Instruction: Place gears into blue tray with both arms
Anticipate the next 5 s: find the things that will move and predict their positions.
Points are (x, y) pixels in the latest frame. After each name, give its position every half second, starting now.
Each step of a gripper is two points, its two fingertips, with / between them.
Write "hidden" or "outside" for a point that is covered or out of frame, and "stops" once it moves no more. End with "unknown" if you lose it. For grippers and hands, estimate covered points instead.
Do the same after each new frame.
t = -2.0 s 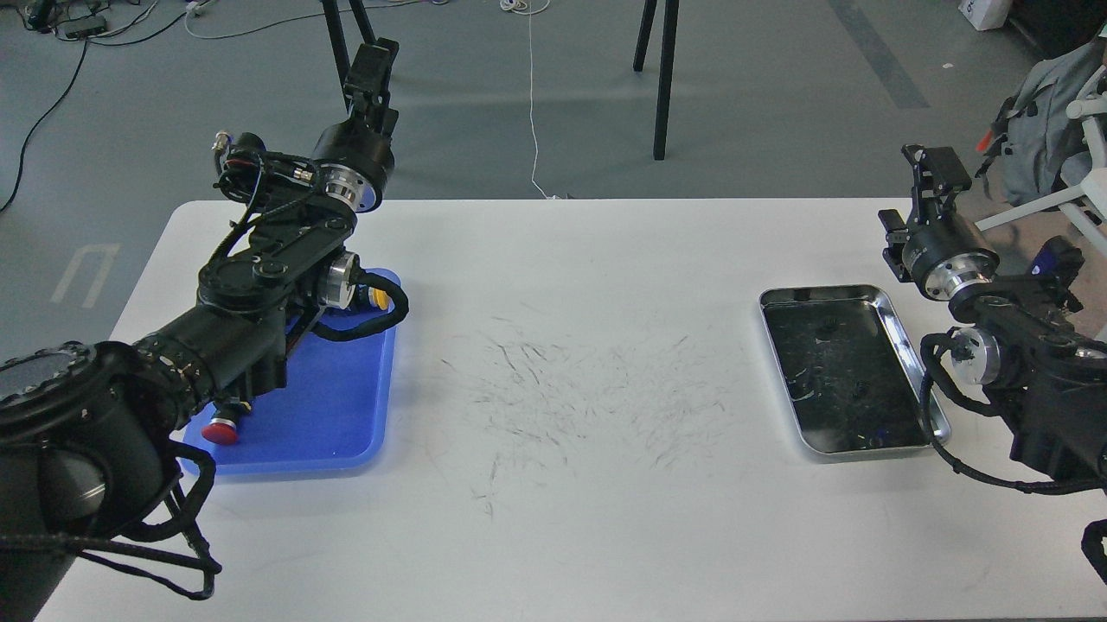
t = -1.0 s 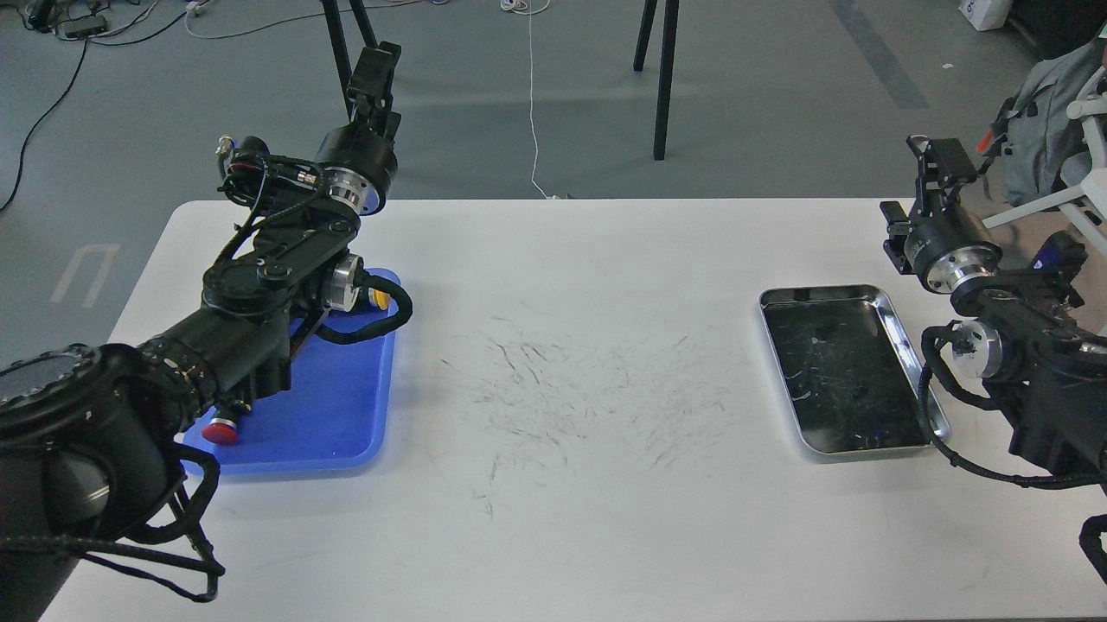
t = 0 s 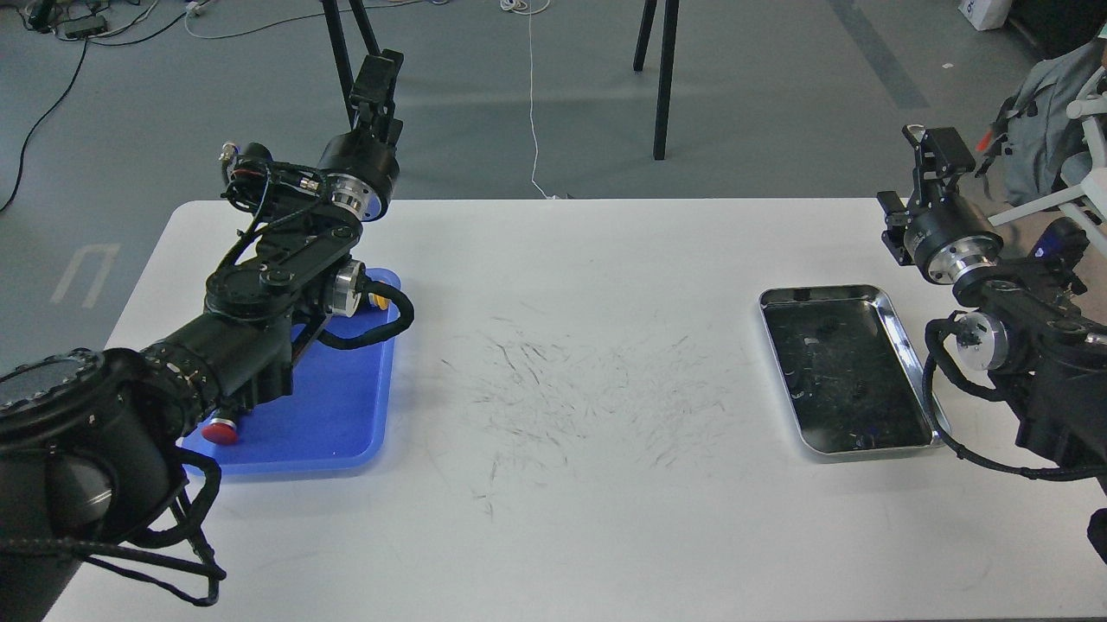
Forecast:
robot's left gripper: (389, 58)/(392, 119) (391, 58)/(394, 120) (393, 59)/(395, 120) (394, 59)/(396, 121) (396, 61)/(398, 122) (406, 63)/(407, 125) (414, 65)/(414, 126) stops
robot's right gripper: (909, 129)/(884, 190) (865, 161)/(862, 218) (860, 149)/(872, 201) (866, 123)/(874, 179) (849, 137)/(875, 182) (906, 83)/(919, 139) (861, 154)/(905, 184) (829, 239)/(885, 243) (826, 283)/(881, 284) (809, 317)/(859, 319) (813, 320)/(856, 322)

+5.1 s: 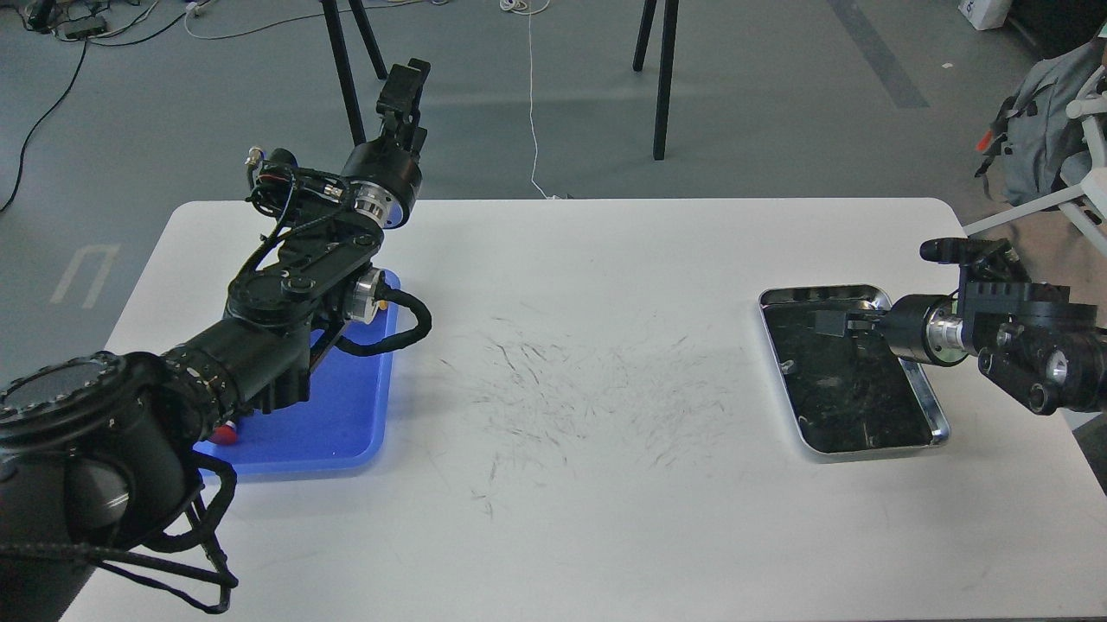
robot's right gripper: (811, 321)/(852, 322) (808, 324)/(845, 325) (810, 327)/(834, 328) (817, 330)/(826, 330) (816, 324)/(824, 324) (800, 308)/(852, 311) (819, 290)/(874, 293) (861, 309)/(916, 310) (823, 304)/(876, 305) (828, 330)/(884, 328) (874, 326)/(934, 321)

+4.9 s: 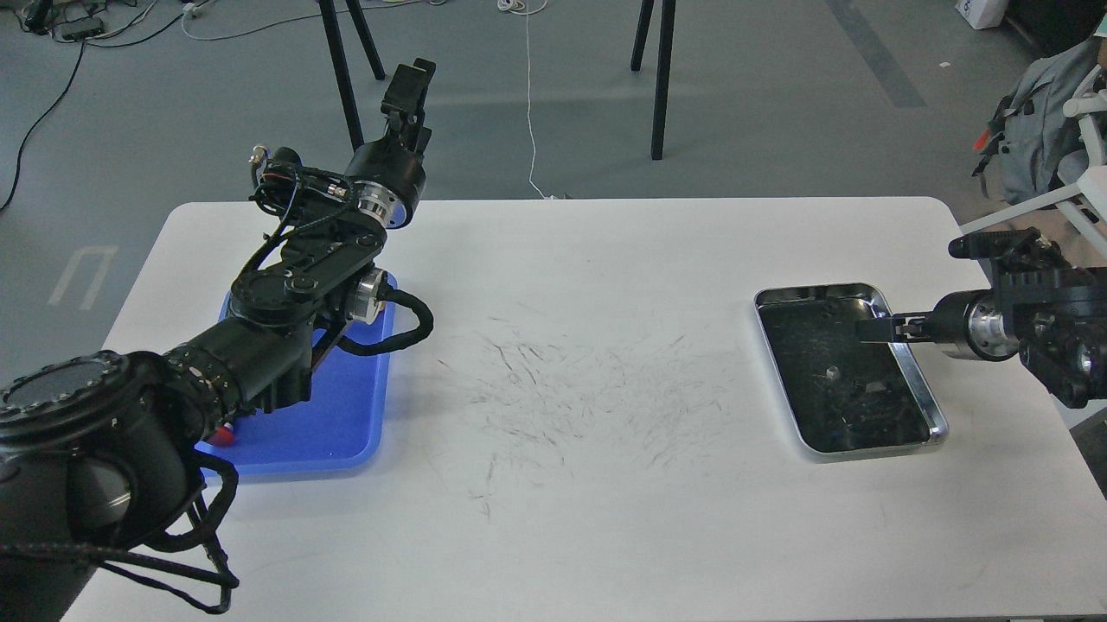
robot's right gripper: (863, 330)/(922, 325) (871, 283)/(931, 278) (837, 303)/(890, 300) (828, 307)/(874, 304) (818, 302)/(861, 299) (820, 311)/(862, 309) (825, 311)/(855, 309) (824, 312)/(844, 311) (827, 312)/(837, 312) stops

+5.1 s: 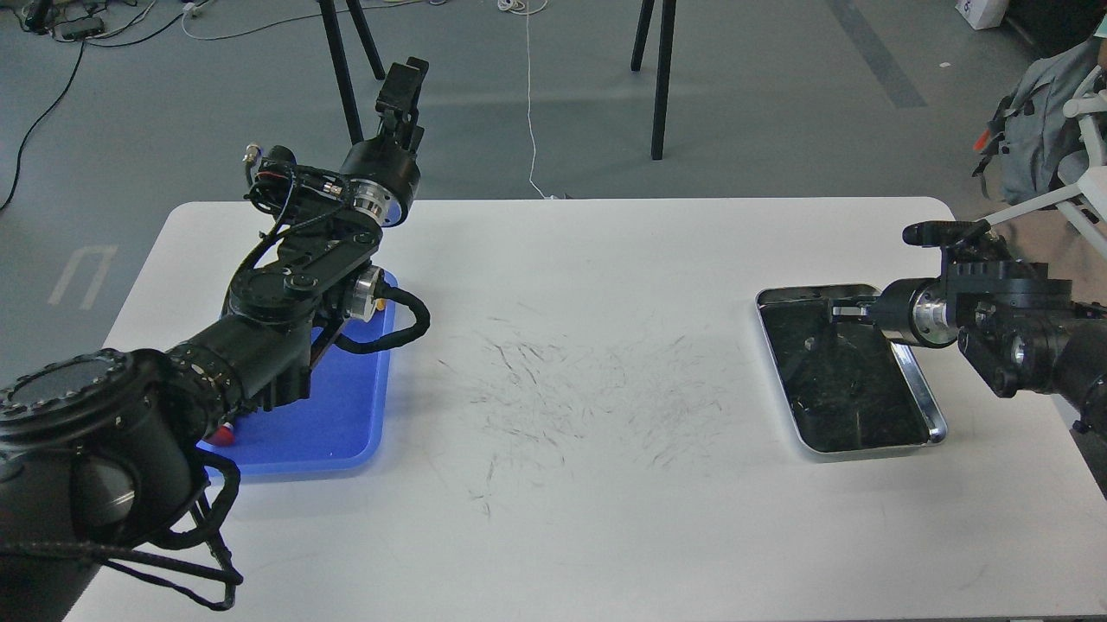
small black gear: (816, 318) (847, 287) (808, 225) (648, 238) (577, 304) (525, 355) (525, 365) (524, 376) stops
robot's right gripper: (829, 311)/(835, 311) (853, 277)/(860, 277) (796, 220)/(802, 222) (638, 244)/(643, 249) (520, 328)/(526, 334) (506, 367)/(512, 372) (532, 368)/(540, 374) (540, 371)/(554, 381) (549, 332)/(585, 360) (600, 269)/(635, 303) (673, 165)/(695, 211)

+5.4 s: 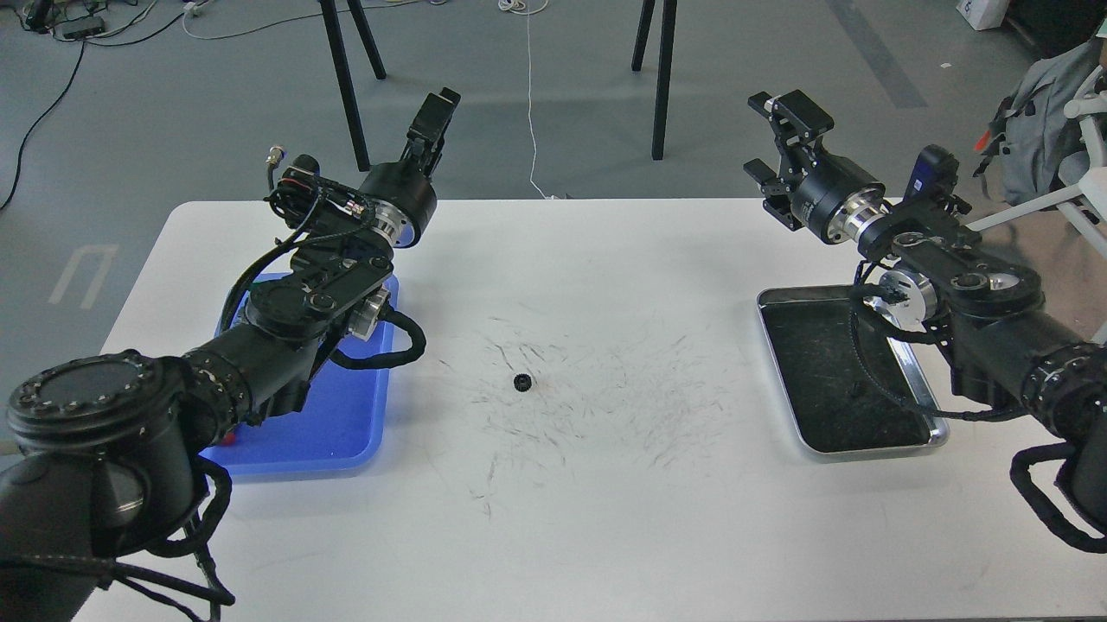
robot's left gripper: (455, 102)/(437, 154) (543, 216)/(492, 220) (561, 285)/(515, 242) (575, 356)/(542, 303) (545, 380)/(522, 331) (532, 387)/(513, 349) (544, 385)/(526, 350) (539, 385)/(524, 355) (549, 390)/(524, 355) (543, 383)/(522, 352) (539, 377)/(518, 347)
robot's right gripper: (763, 96)/(755, 158) (820, 68)/(801, 134) (833, 62)/(813, 129) (830, 60)/(811, 127) (826, 66)/(808, 132) (821, 70)/(803, 136) stops

